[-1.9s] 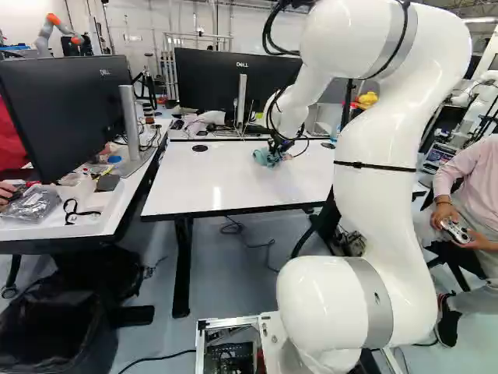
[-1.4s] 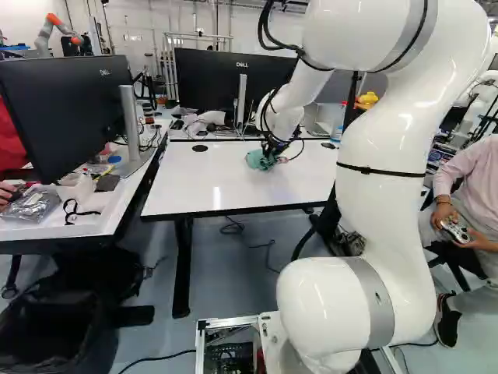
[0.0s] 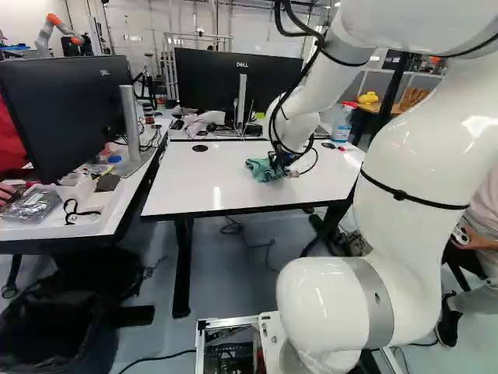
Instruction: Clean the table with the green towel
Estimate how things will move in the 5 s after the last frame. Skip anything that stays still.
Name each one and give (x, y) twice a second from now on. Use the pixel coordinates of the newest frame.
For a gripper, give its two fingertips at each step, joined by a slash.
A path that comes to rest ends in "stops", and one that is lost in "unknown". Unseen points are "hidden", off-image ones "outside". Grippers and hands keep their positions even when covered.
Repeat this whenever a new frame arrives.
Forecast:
green towel: (265, 169) (275, 171) (272, 171) (264, 172) (253, 175) (245, 177) (244, 178) (250, 172) (255, 166) (260, 161) (262, 160)
robot's right gripper: (273, 171)/(277, 172) (284, 173)/(288, 173) (281, 168)/(285, 169) (271, 168)/(275, 168) (260, 170)/(264, 170) (252, 173)/(256, 173) (252, 173)/(256, 173) (254, 165)/(258, 165) (261, 156)/(264, 156) (267, 151)/(271, 152) (270, 153)/(273, 153)

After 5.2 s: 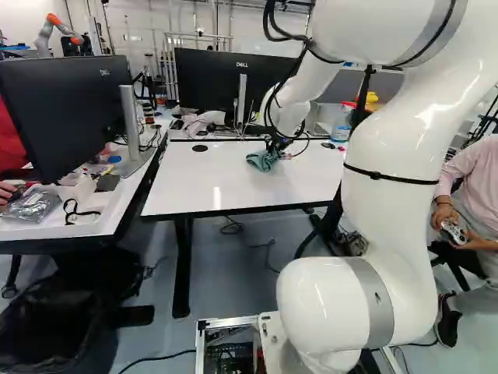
robot's right gripper: (269, 154)/(273, 154) (269, 161)/(272, 161) (266, 161)/(269, 161) (260, 164)/(263, 164) (263, 168)/(267, 168) (272, 165)/(276, 165) (276, 161)/(279, 161) (270, 160)/(273, 160) (265, 164)/(269, 164) (268, 169)/(272, 169) (263, 164)/(267, 164)

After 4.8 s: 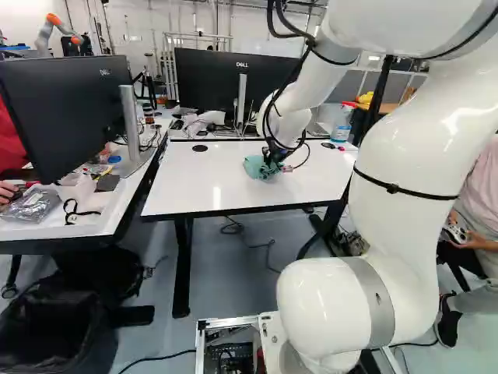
green towel: (261, 167) (253, 166) (245, 171) (239, 176) (238, 176) (239, 170) (235, 166) (225, 165) (214, 165) (202, 165) (189, 167)
robot's right gripper: (267, 166)/(271, 166) (258, 160)/(261, 160) (251, 165)/(255, 165) (245, 170)/(249, 170) (245, 169)/(249, 169) (245, 160)/(249, 160) (240, 156)/(244, 155) (228, 154)/(232, 154) (216, 154)/(220, 154) (203, 155)/(207, 154) (190, 156)/(194, 155)

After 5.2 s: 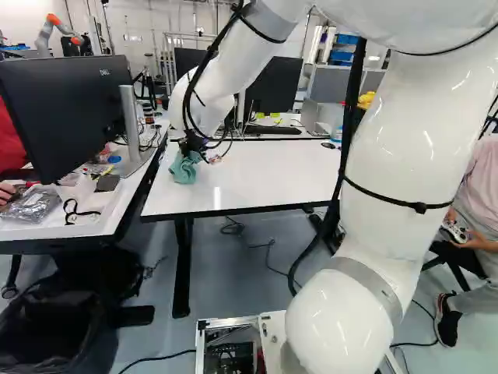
green towel: (184, 168) (173, 172) (162, 177) (161, 180) stops
robot's right gripper: (184, 157)/(188, 156) (172, 162)/(176, 160) (159, 167)/(163, 166) (159, 168)/(163, 166) (149, 170)/(173, 162) (147, 171)/(183, 159) (162, 171)/(197, 160) (177, 169)/(211, 160) (192, 168)/(225, 159) (206, 166)/(239, 159) (220, 164)/(252, 160)

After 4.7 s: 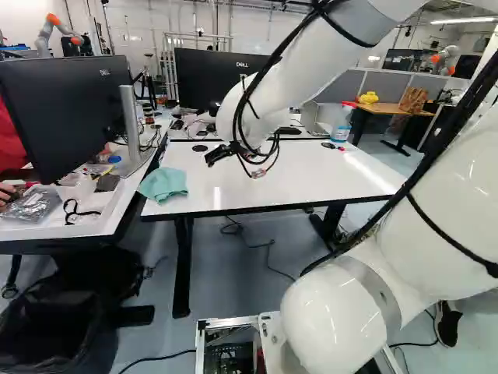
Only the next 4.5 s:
robot's right gripper: (212, 165)/(244, 159) (225, 163)/(257, 160) (238, 162)/(270, 160) (250, 161)/(282, 160) (253, 161)/(285, 161) (253, 161)/(285, 161) (253, 162)/(285, 162) (253, 164)/(285, 164) (254, 167)/(286, 166) (254, 169)/(287, 168)

